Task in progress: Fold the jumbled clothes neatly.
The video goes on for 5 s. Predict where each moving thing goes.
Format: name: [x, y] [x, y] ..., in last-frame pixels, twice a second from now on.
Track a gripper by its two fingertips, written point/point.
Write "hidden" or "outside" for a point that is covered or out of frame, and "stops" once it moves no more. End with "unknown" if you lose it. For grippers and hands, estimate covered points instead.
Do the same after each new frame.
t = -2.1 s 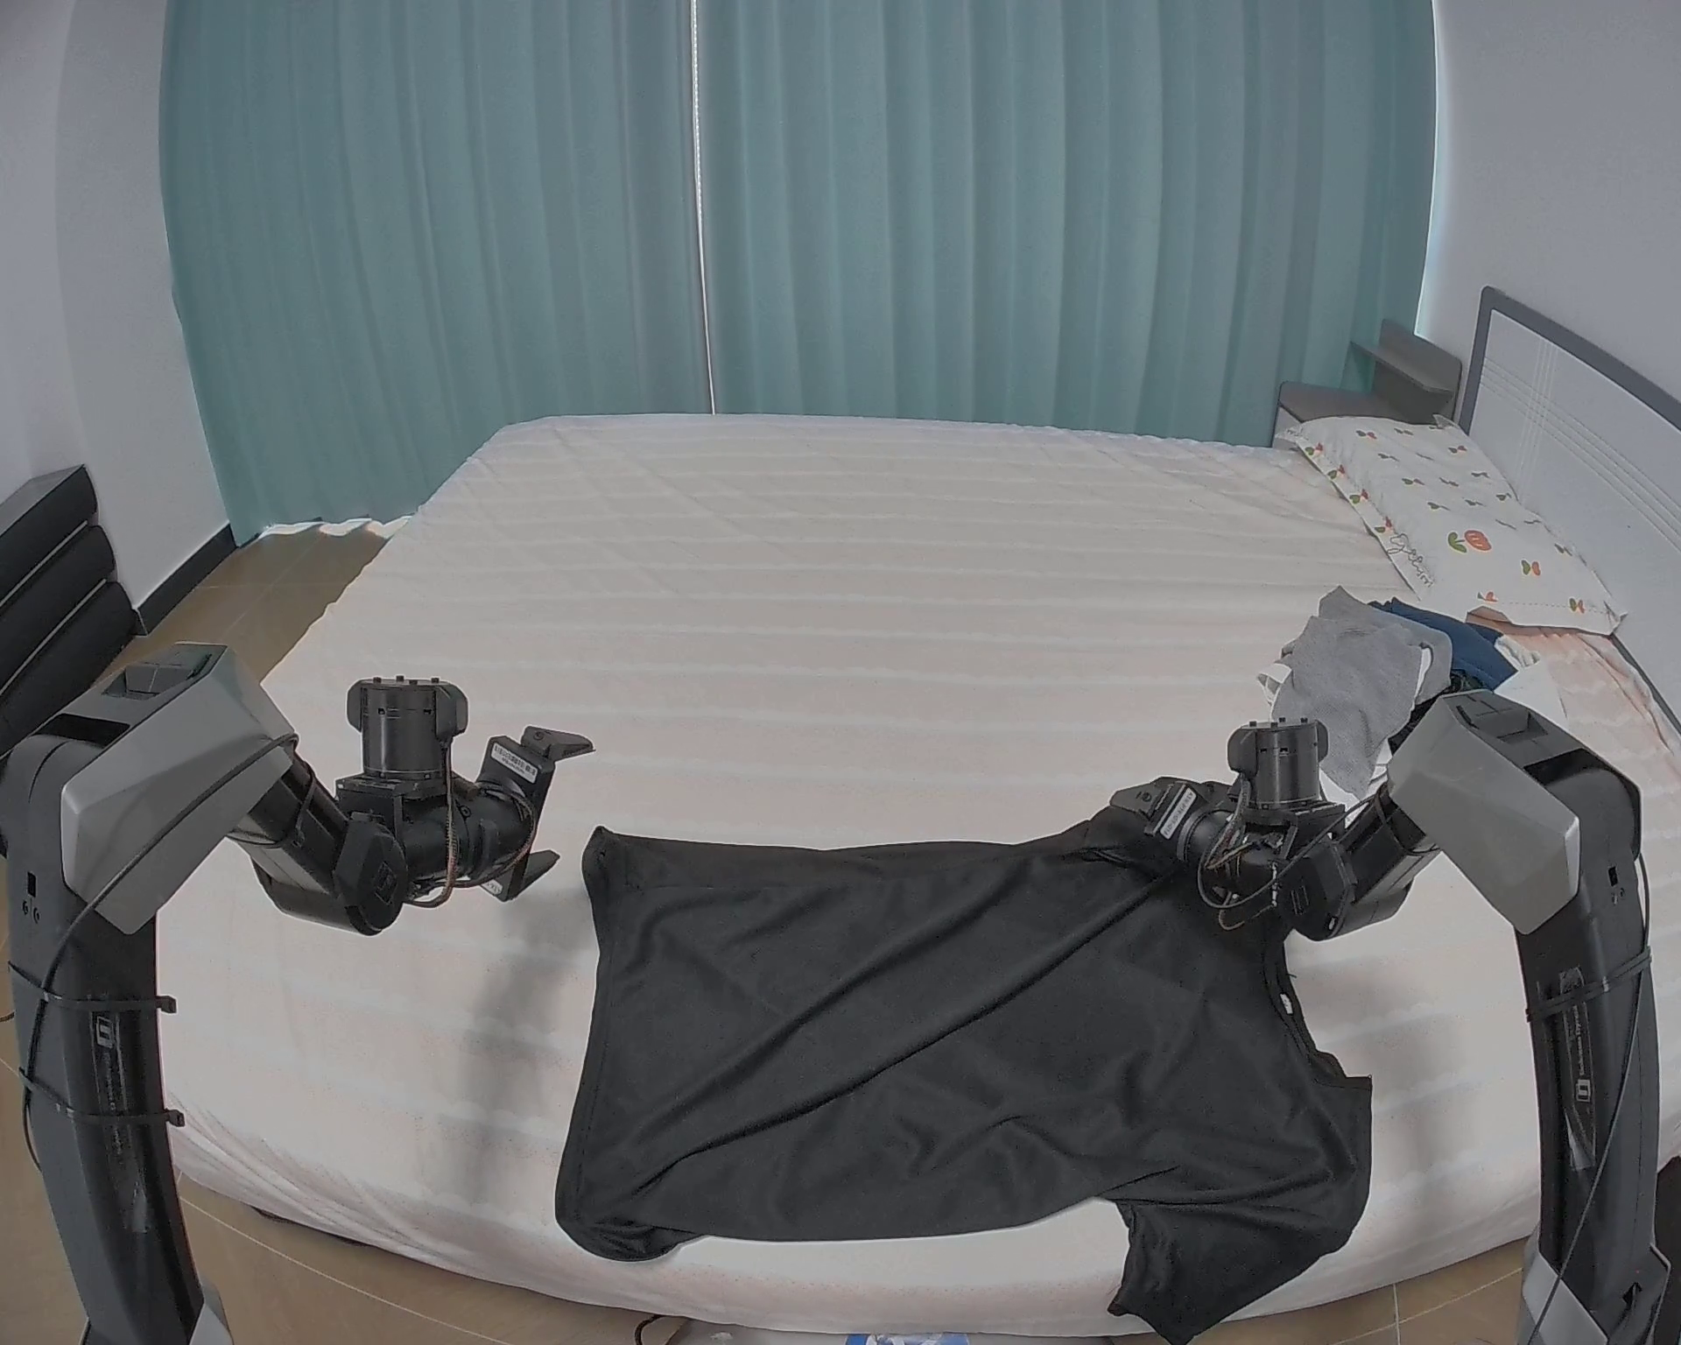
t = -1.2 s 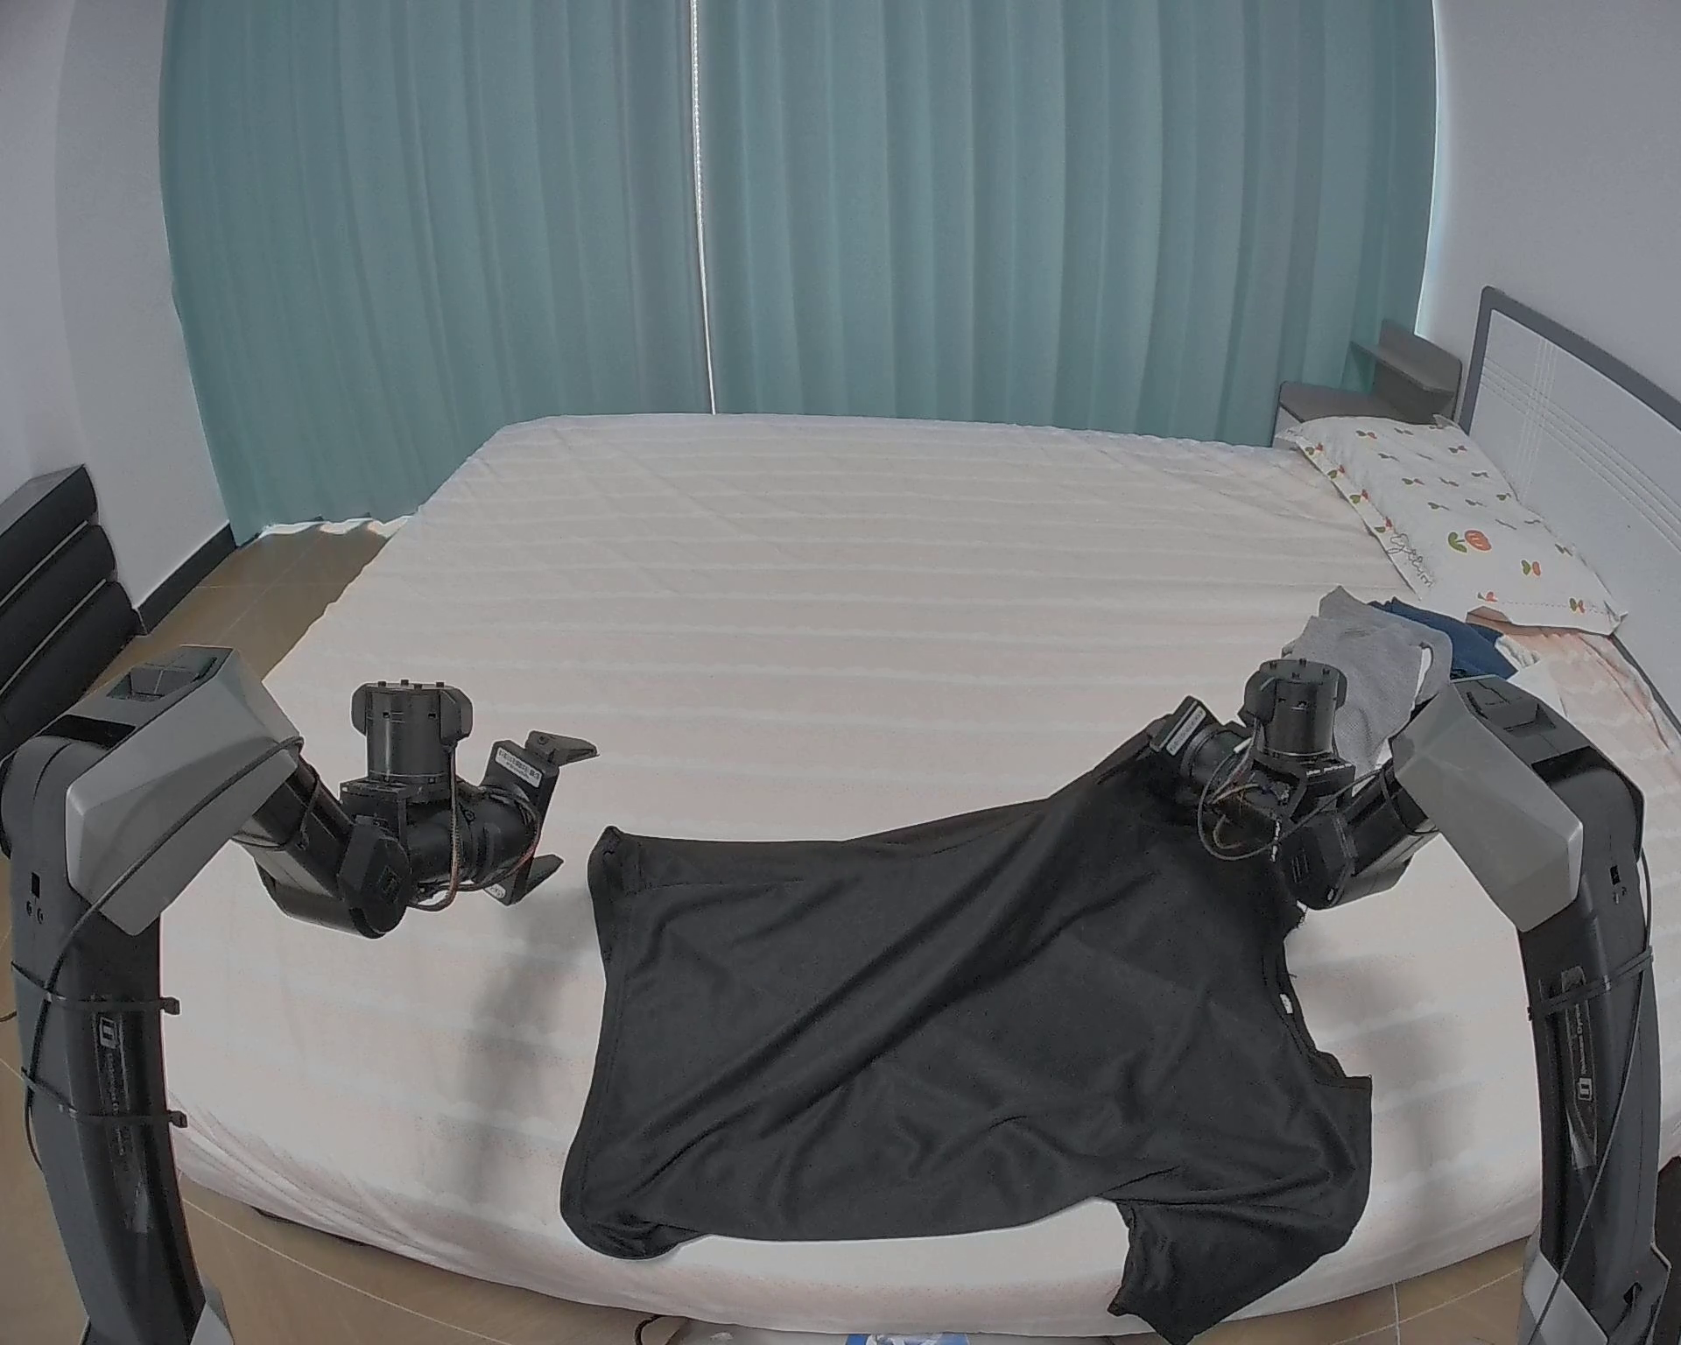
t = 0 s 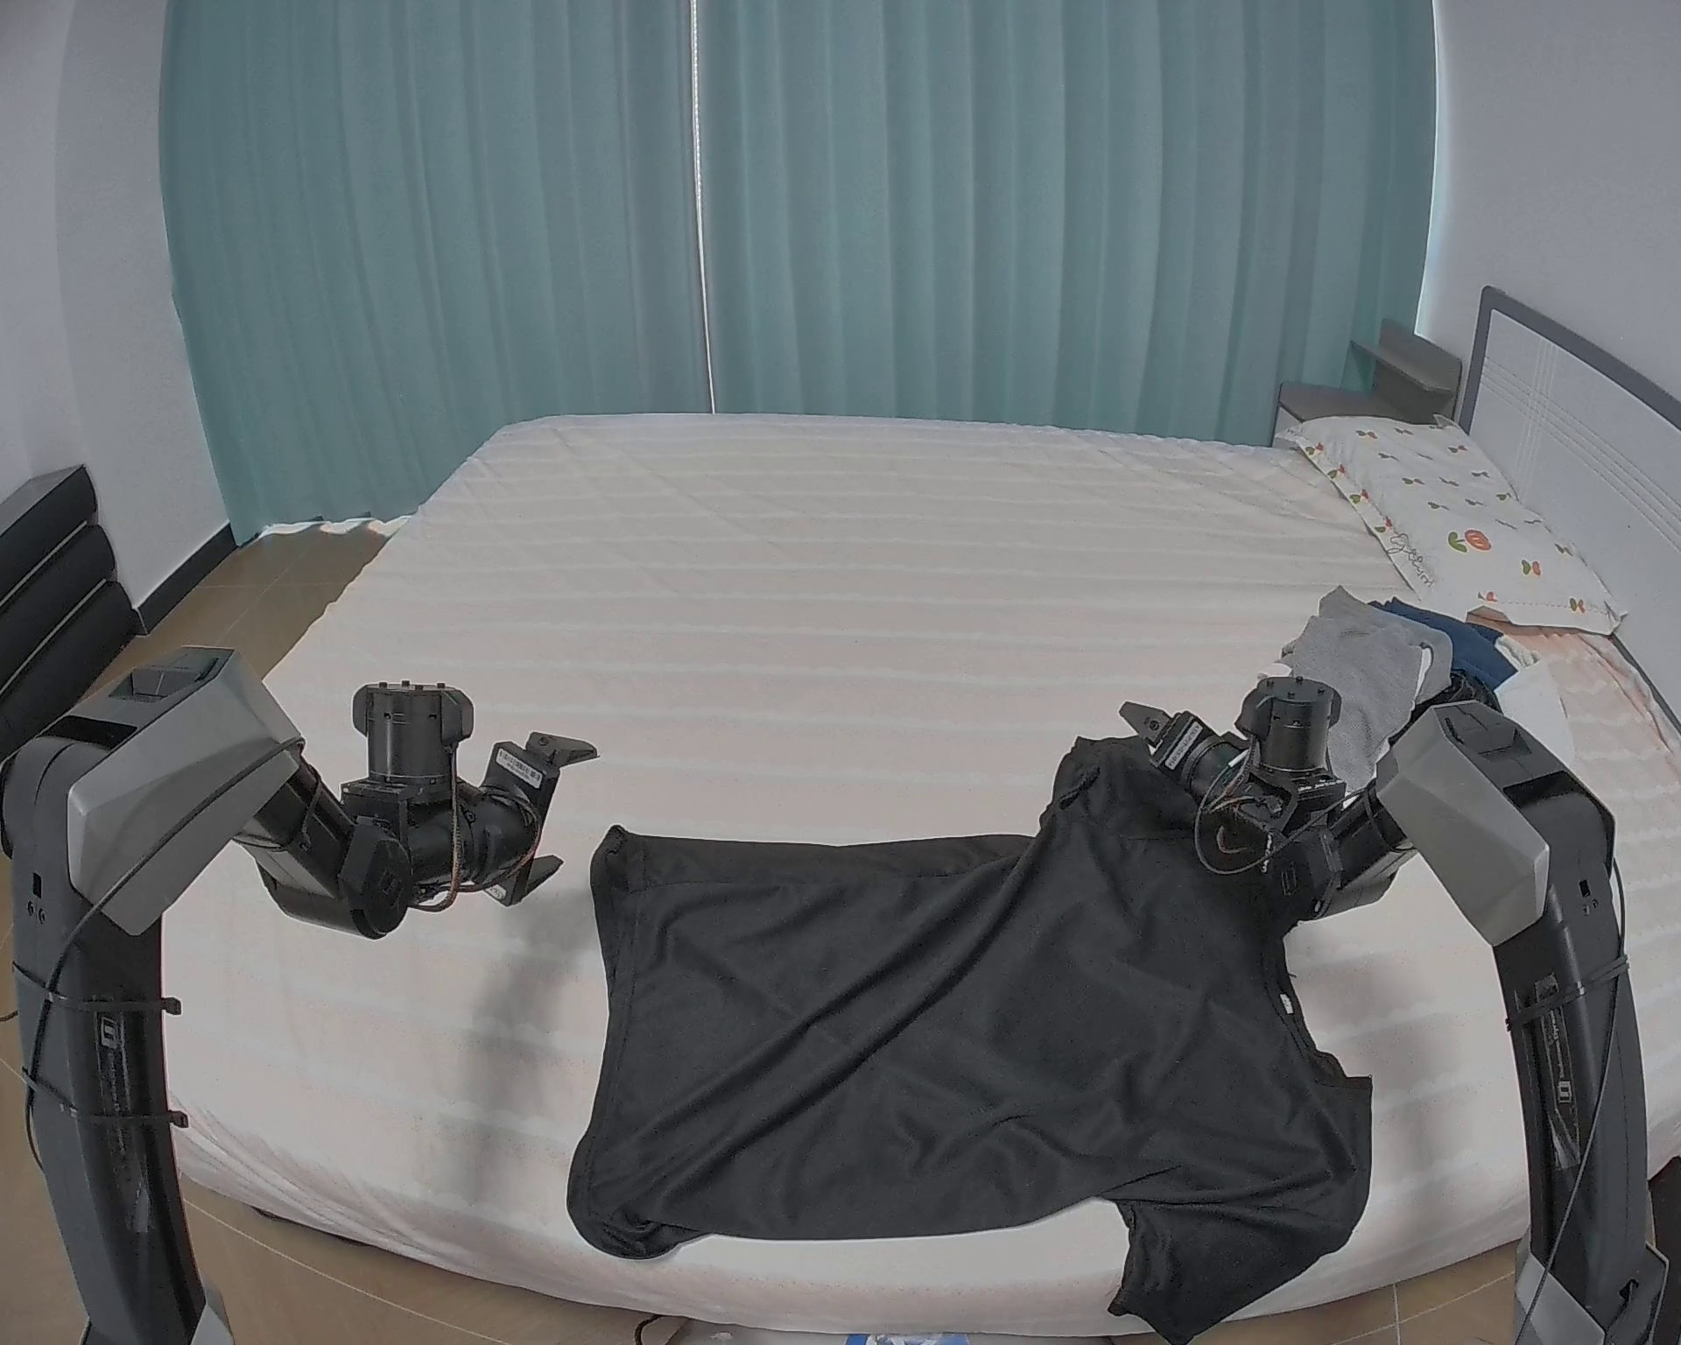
robot's left gripper: [559, 856]/[593, 753] [562, 850]/[604, 752] [589, 858]/[654, 779] [615, 866]/[661, 821] [591, 804]/[594, 800] [570, 802]/[573, 797] [565, 804]/[568, 799] [565, 803]/[568, 799] [556, 772]/[559, 768] [556, 769]/[559, 764] [555, 801]/[575, 768]
robot's right gripper: [1138, 702]/[1200, 755] [1186, 733]/[1246, 788] [1197, 751]/[1258, 805] [1199, 758]/[1261, 811] [1201, 758]/[1262, 811] [1197, 764]/[1264, 809] [1189, 784]/[1250, 823] [1247, 804]/[1251, 807] [1267, 772]/[1270, 775] [1272, 777]/[1275, 779] [1248, 793]/[1270, 812]

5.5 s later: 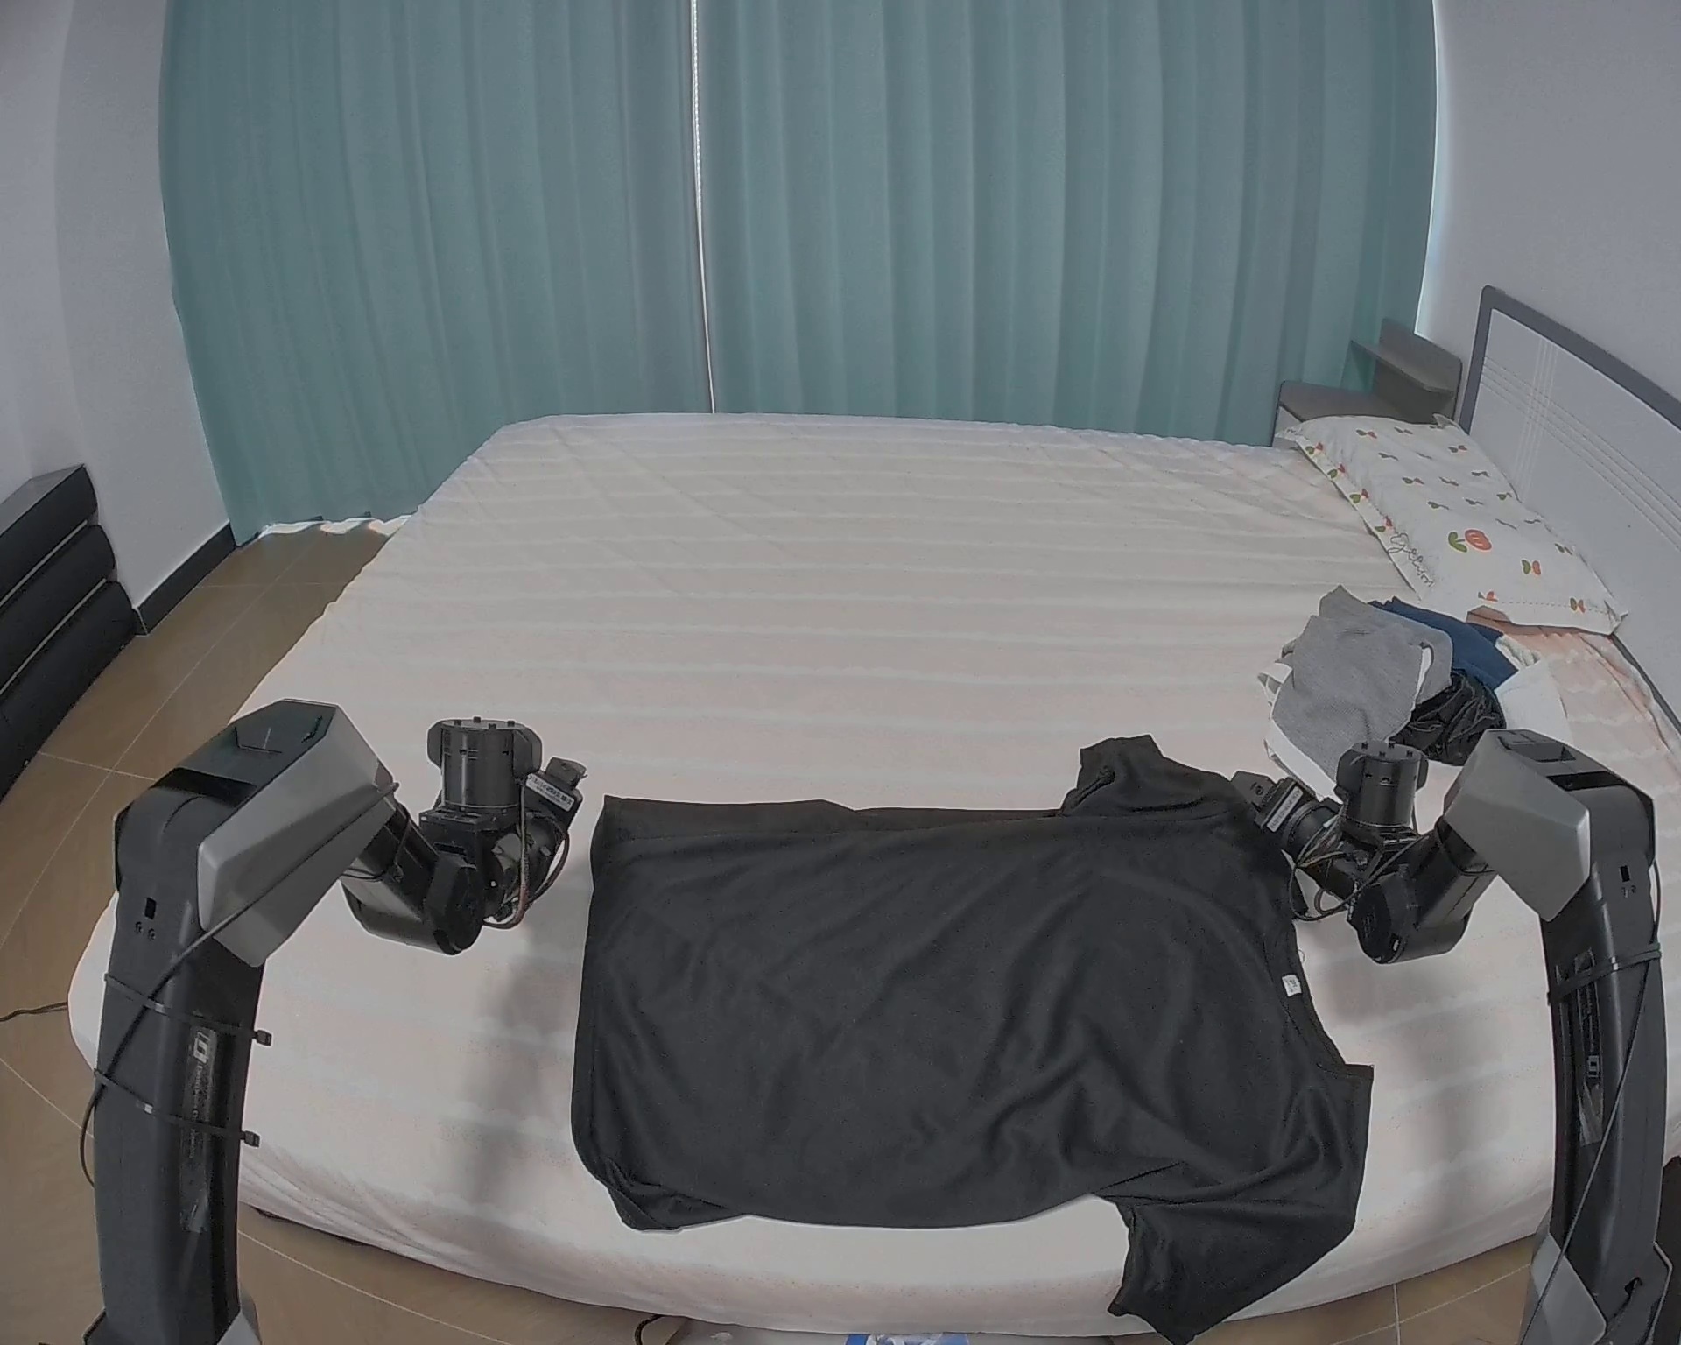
black T-shirt: [977, 1014] [977, 1000] [972, 975] [961, 964] [909, 968] [864, 980] [856, 983] stops
robot's left gripper: [536, 863]/[580, 773] [549, 861]/[590, 761] [538, 962]/[581, 858] [555, 1004]/[601, 900] [561, 1030]/[614, 931] [492, 1094]/[590, 1057] [436, 1129]/[543, 1115] [446, 1133]/[540, 1124] [470, 1131]/[476, 1131] [438, 1095]/[444, 1095] [424, 1085]/[430, 1085]
robot's right gripper: [1245, 773]/[1304, 825] [1285, 852]/[1345, 910] [1296, 947]/[1340, 1017] [1296, 988]/[1339, 1059] [1293, 991]/[1337, 1062] [1288, 1001]/[1334, 1069] [1286, 1009]/[1332, 1076] [1282, 1014]/[1329, 1081] [1266, 1032]/[1320, 1088] [1193, 1074]/[1260, 1112] [1153, 1122]/[1238, 1140]

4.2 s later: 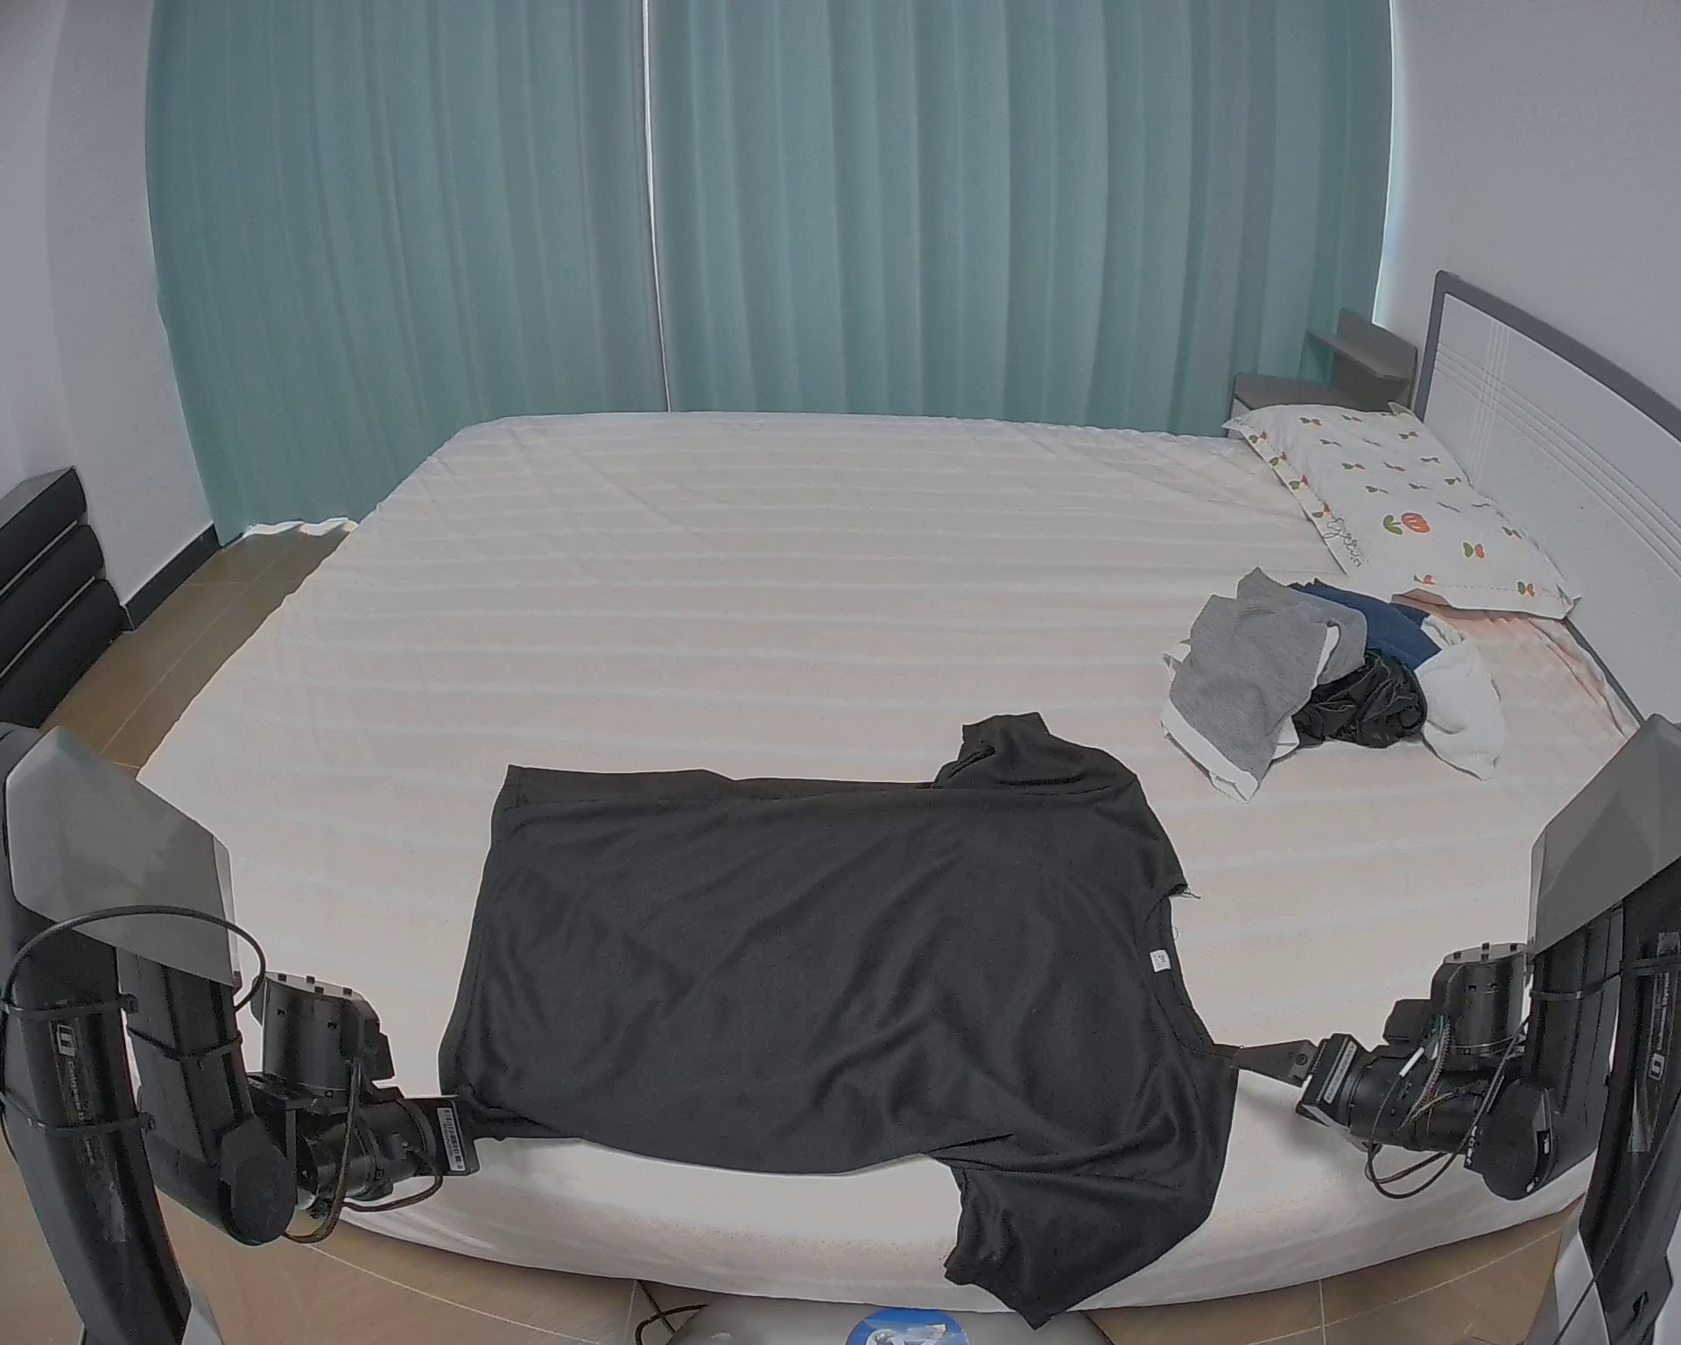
black T-shirt: [851, 980] [851, 980] [849, 980] [843, 982] [834, 991] [830, 1005] stops
robot's left gripper: [453, 1116]/[459, 1116] [428, 1088]/[435, 1087] [417, 1083]/[424, 1083] [373, 1069]/[379, 1069] [340, 1065]/[346, 1066] [355, 1141]/[361, 1143] [367, 1164]/[374, 1167] [330, 1148]/[437, 1181] [317, 1094]/[417, 1102] [350, 1056]/[436, 1037] [370, 1065]/[455, 1047]
robot's right gripper: [1240, 1052]/[1301, 1099] [1175, 1091]/[1248, 1120] [1166, 1138]/[1225, 1149] [1223, 1137]/[1227, 1138] [1218, 1160]/[1222, 1161] [1215, 1195]/[1220, 1195] [1207, 1194]/[1224, 1194] [1182, 1119]/[1265, 1138] [1198, 1058]/[1269, 1100] [1240, 1090]/[1244, 1092] [1223, 1082]/[1279, 1117]

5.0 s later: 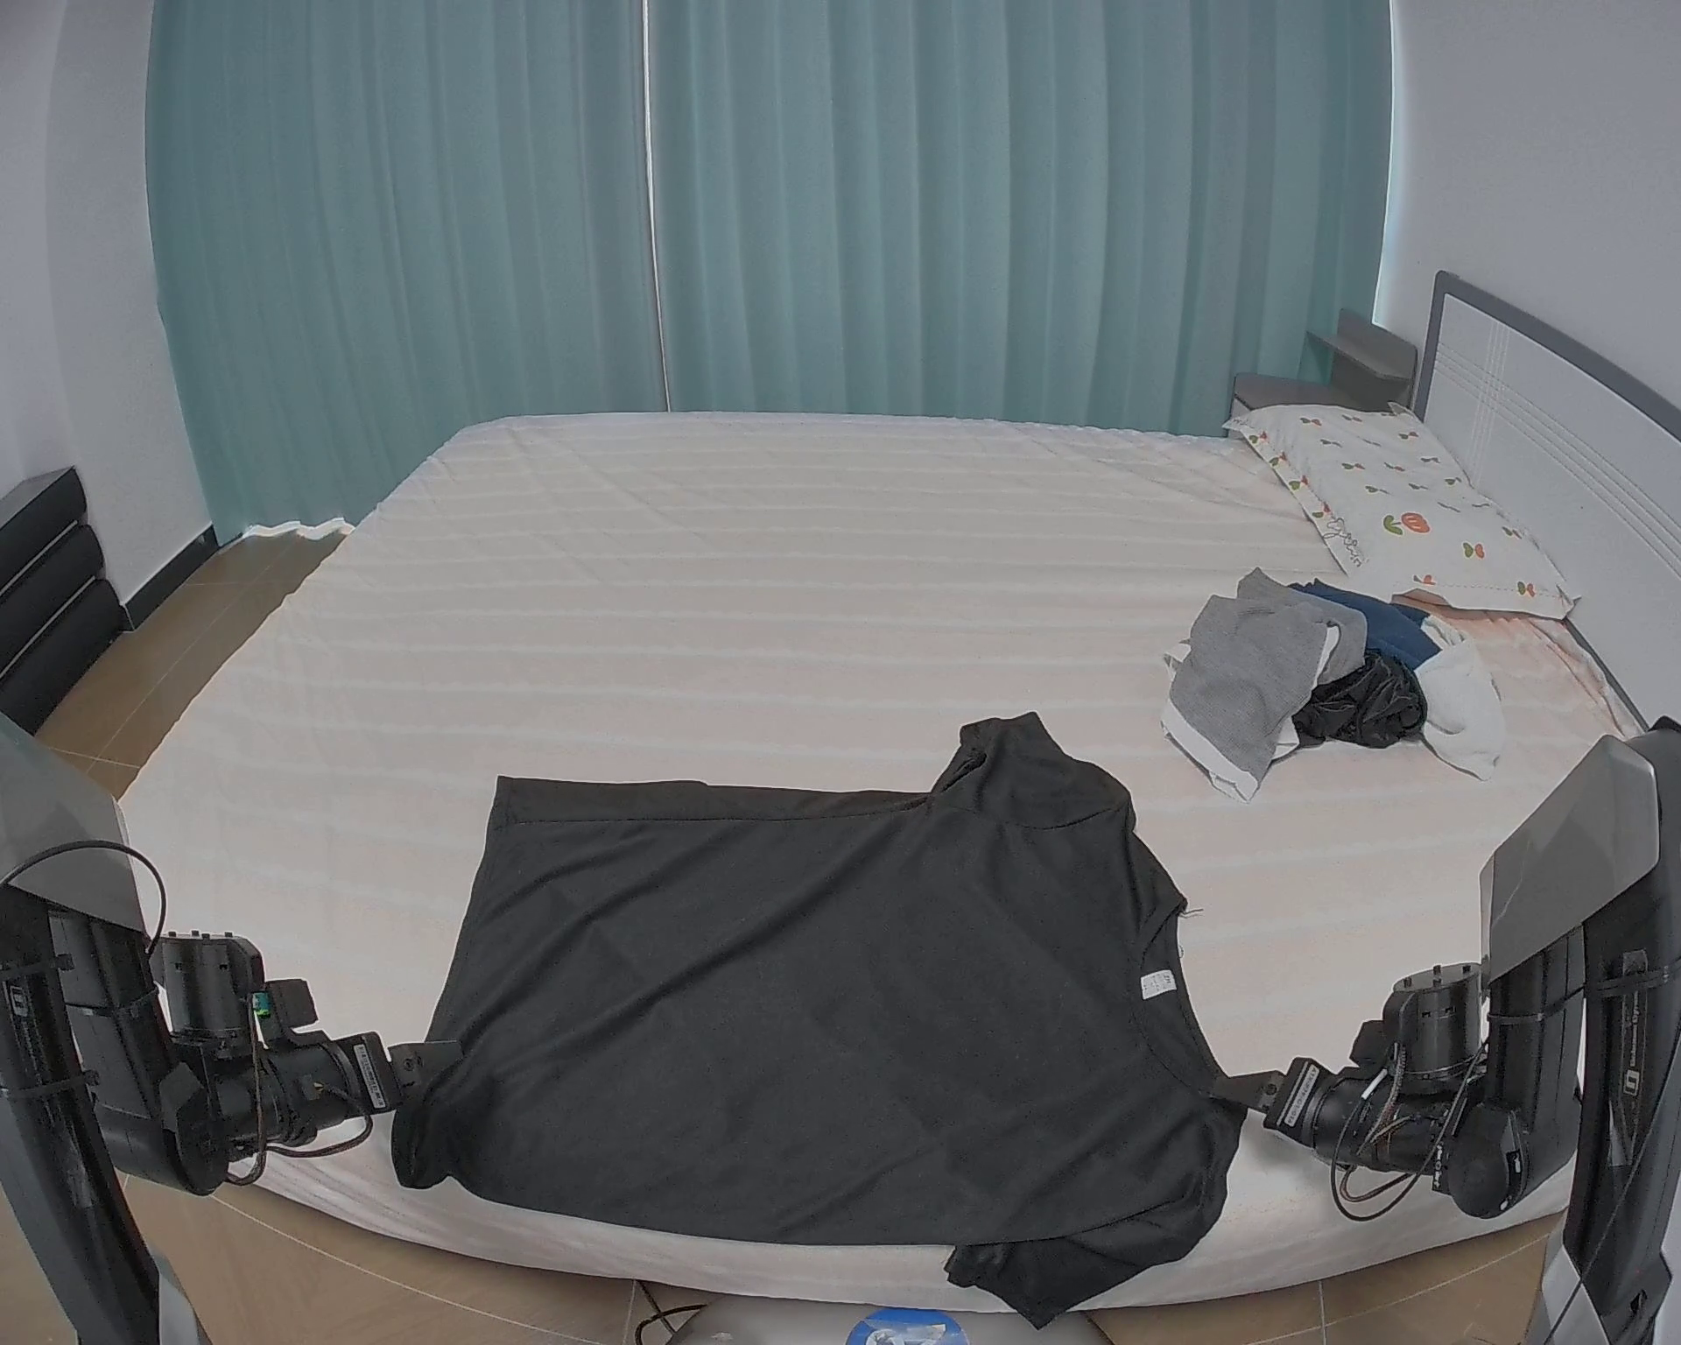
black T-shirt: [833, 1017] [835, 1004] [838, 964] [862, 960] [880, 963] [893, 969] [906, 976] [904, 962] [898, 943] [875, 948] [875, 948]
robot's left gripper: [370, 1065]/[455, 1047] [394, 1091]/[479, 1066] [402, 1124]/[483, 1087] [409, 1148]/[490, 1111] [423, 1162]/[511, 1125] [473, 1171]/[570, 1141] [480, 1177]/[576, 1145] [481, 1174]/[576, 1141] [492, 1154]/[584, 1113] [478, 1139]/[571, 1096] [475, 1120]/[566, 1076]
robot's right gripper: [1223, 1082]/[1279, 1117] [1228, 1076]/[1296, 1124] [1223, 1084]/[1292, 1130] [1216, 1092]/[1287, 1137] [1217, 1092]/[1287, 1137] [1226, 1076]/[1295, 1122] [1250, 1047]/[1315, 1098] [1264, 1030]/[1327, 1084] [1263, 1031]/[1326, 1085] [1257, 1039]/[1321, 1091] [1255, 1043]/[1319, 1094]

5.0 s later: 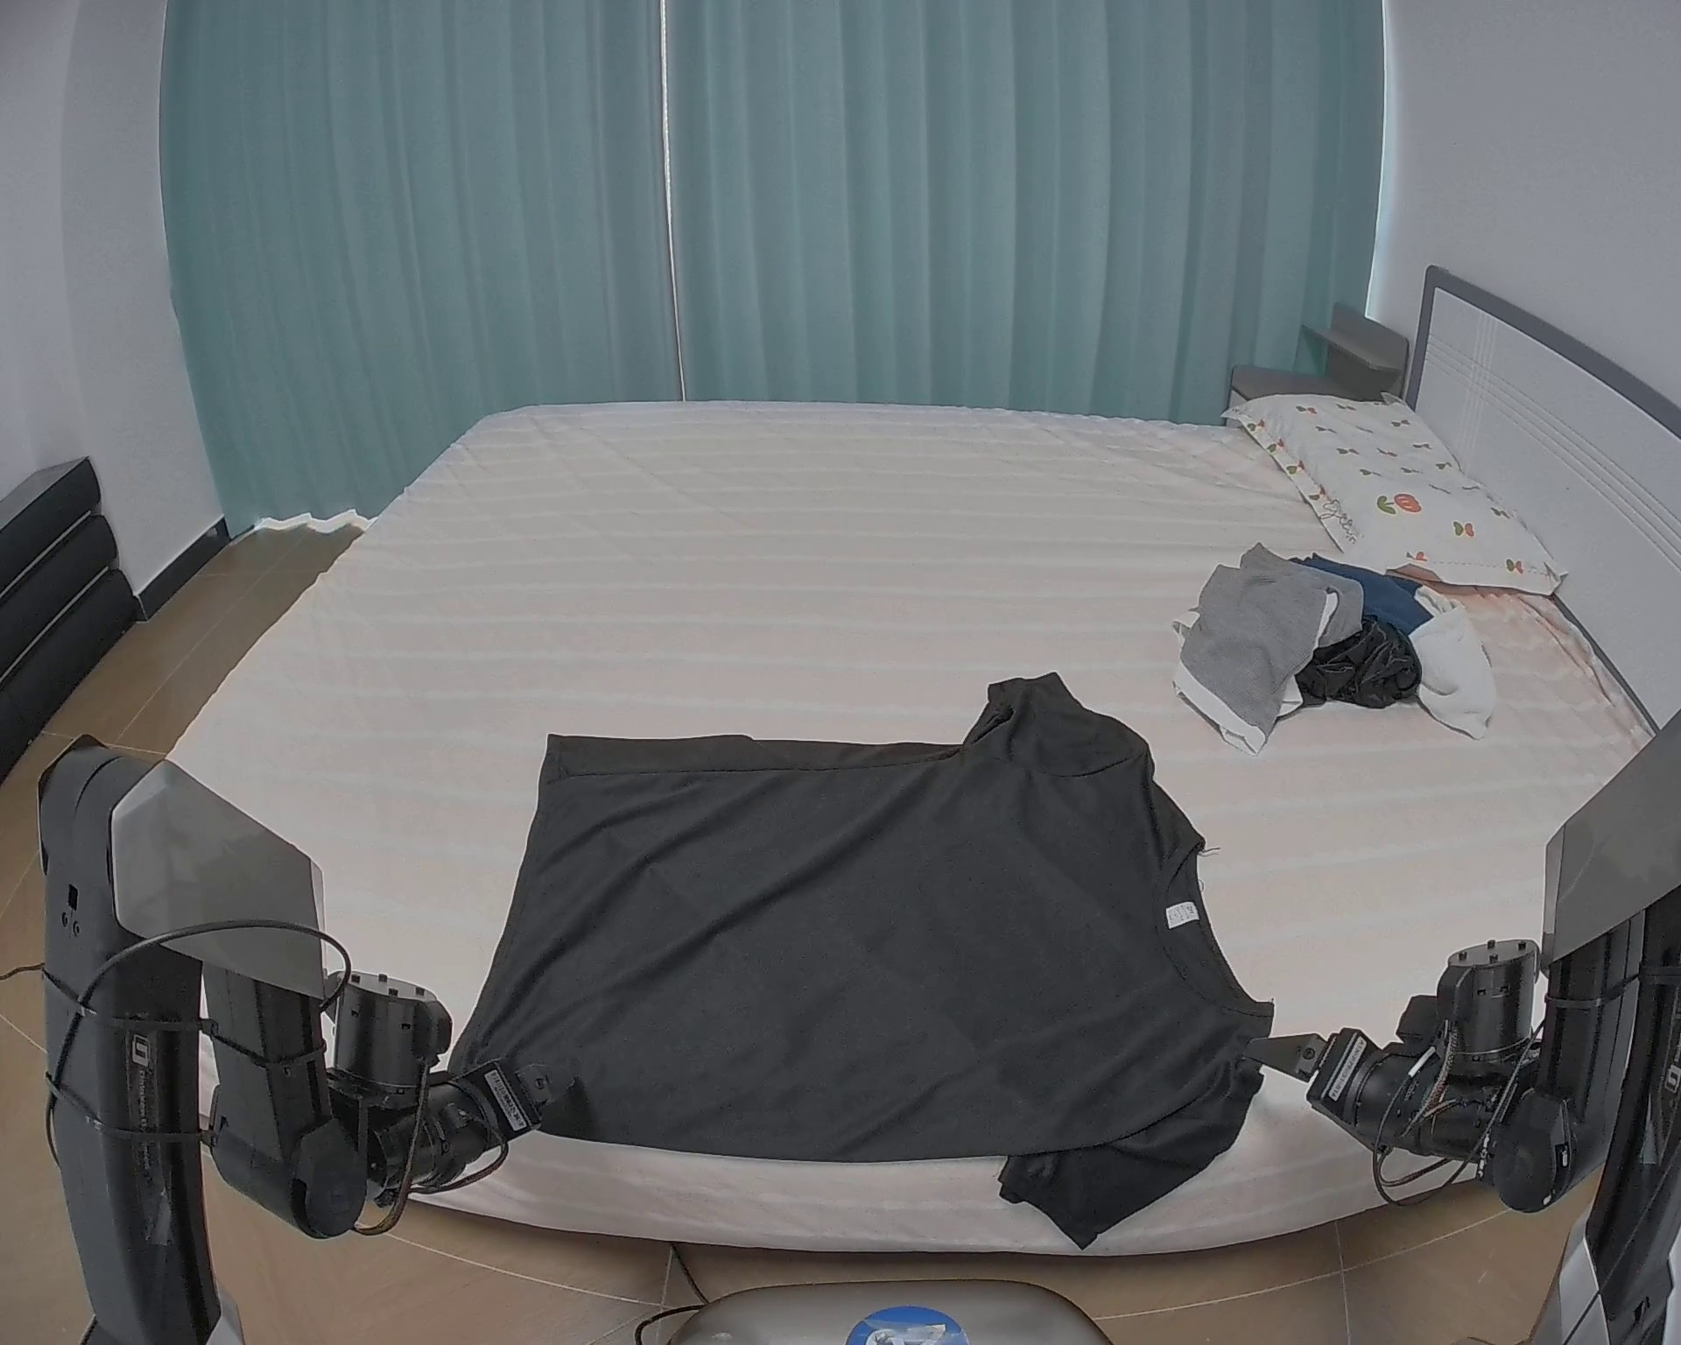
black T-shirt: [875, 948] [872, 946] [867, 943] [872, 935] [875, 926] [875, 925] [875, 925] [875, 925] [881, 935] [879, 962] [875, 982]
robot's left gripper: [475, 1120]/[566, 1076] [491, 1090]/[495, 1087] [471, 1077]/[475, 1073] [459, 1049]/[463, 1045] [458, 1023]/[461, 1019] [459, 1022]/[462, 1017] [458, 1024]/[462, 1019] [459, 1025]/[463, 1021] [454, 1042]/[458, 1038] [440, 1080]/[444, 1077] [421, 1116]/[426, 1115]
robot's right gripper: [1255, 1043]/[1319, 1094] [1246, 1057]/[1315, 1101] [1209, 1070]/[1281, 1109] [1250, 999]/[1254, 1001] [1224, 923]/[1238, 932] [1199, 950]/[1267, 985] [1153, 1050]/[1230, 1062] [1194, 1078]/[1199, 1078] [1253, 1109]/[1257, 1109] [1257, 1152]/[1262, 1152] [1269, 1164]/[1274, 1164]

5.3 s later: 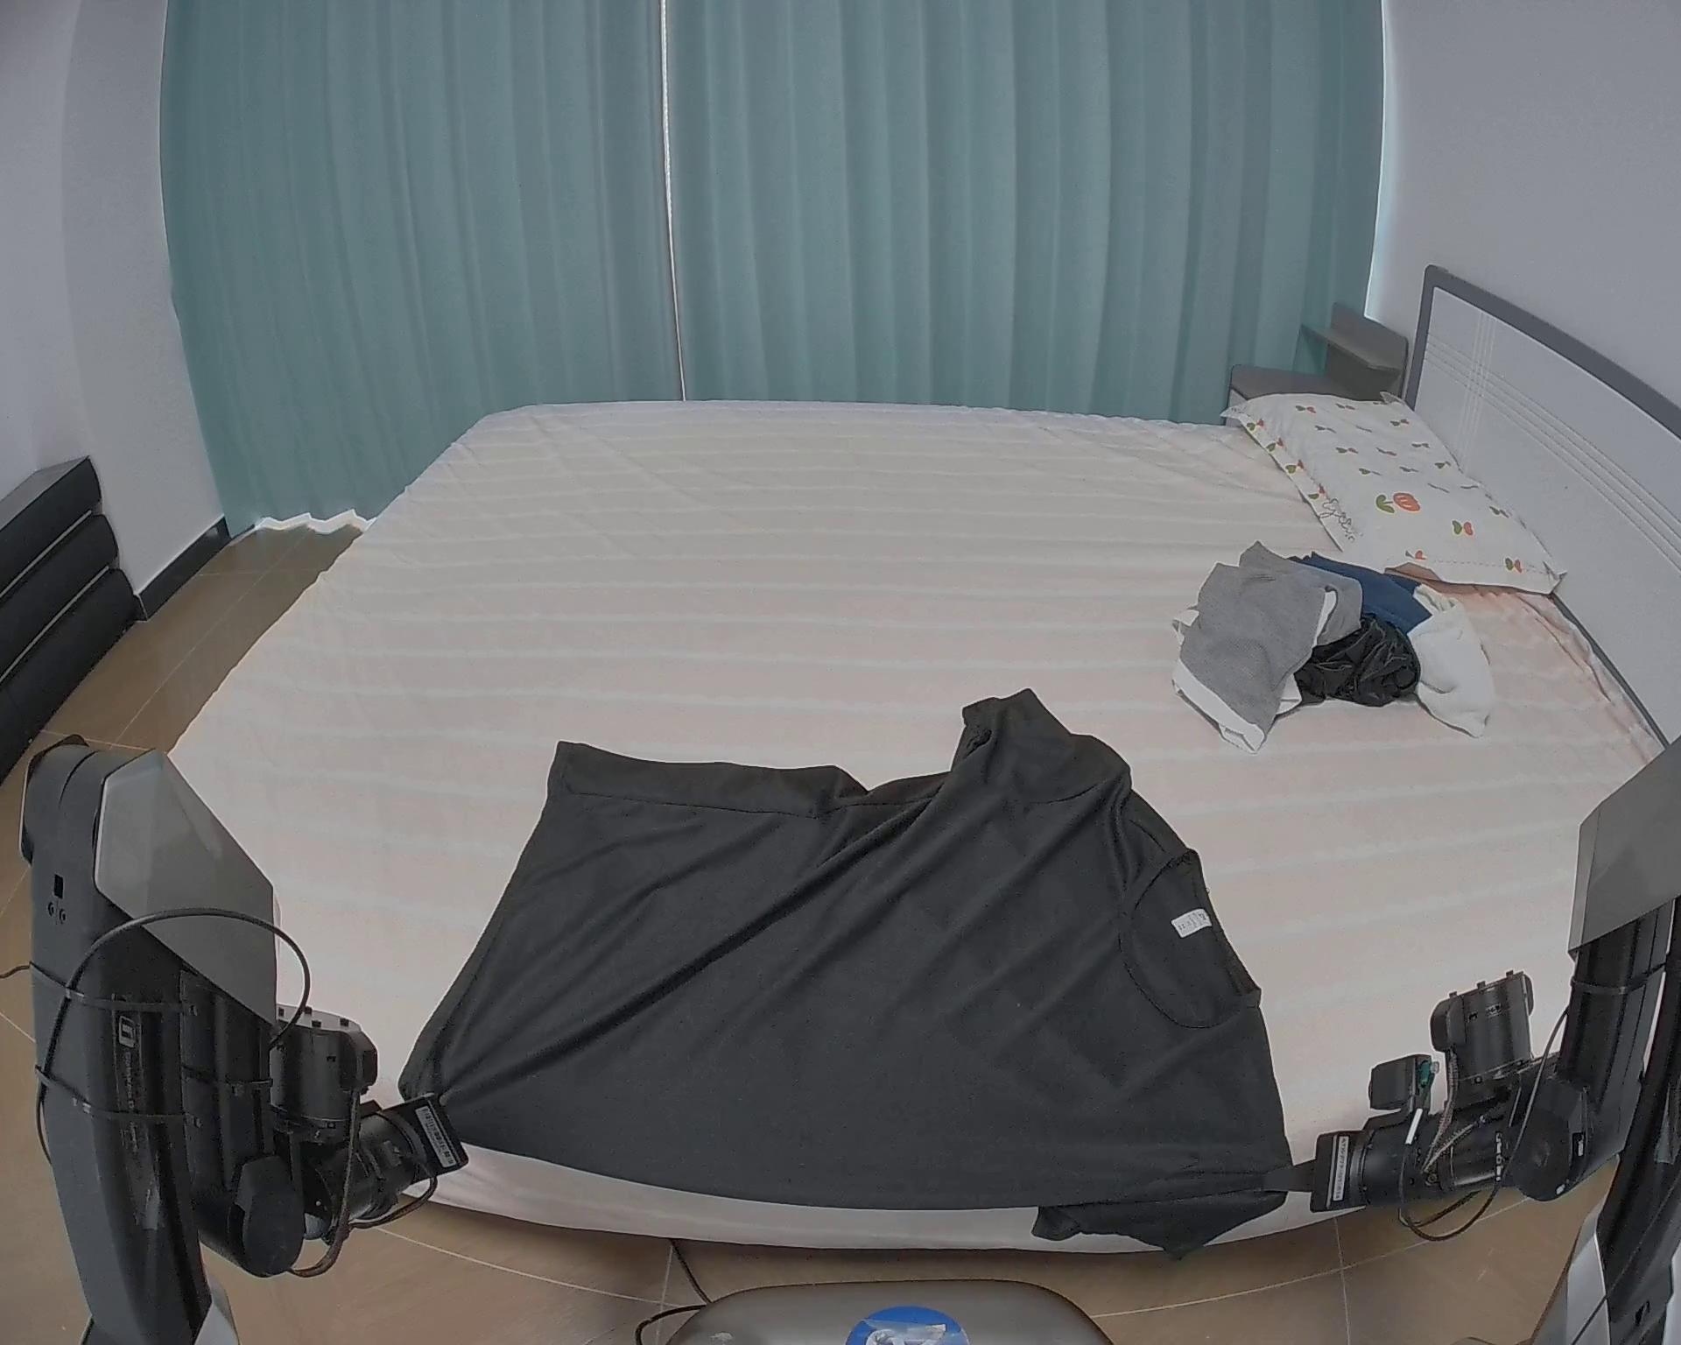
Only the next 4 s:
black T-shirt: [872, 990] [866, 1002] [864, 1001] [872, 954] [876, 926] [873, 944] [870, 950] stops
robot's left gripper: [427, 1126]/[432, 1124] [423, 1174]/[429, 1173] [431, 1166]/[437, 1165] [407, 1032]/[412, 1029] [391, 986]/[395, 983] [458, 1017]/[463, 1014] [483, 1048]/[506, 1036] [472, 1073]/[549, 1031] [447, 1066]/[513, 1033]
robot's right gripper: [1274, 1176]/[1279, 1175] [1283, 1168]/[1287, 1167] [1285, 1147]/[1289, 1147] [1293, 1024]/[1297, 1024] [1292, 1005]/[1296, 1006] [1287, 1008]/[1290, 1009] [1279, 1028]/[1283, 1029] stops

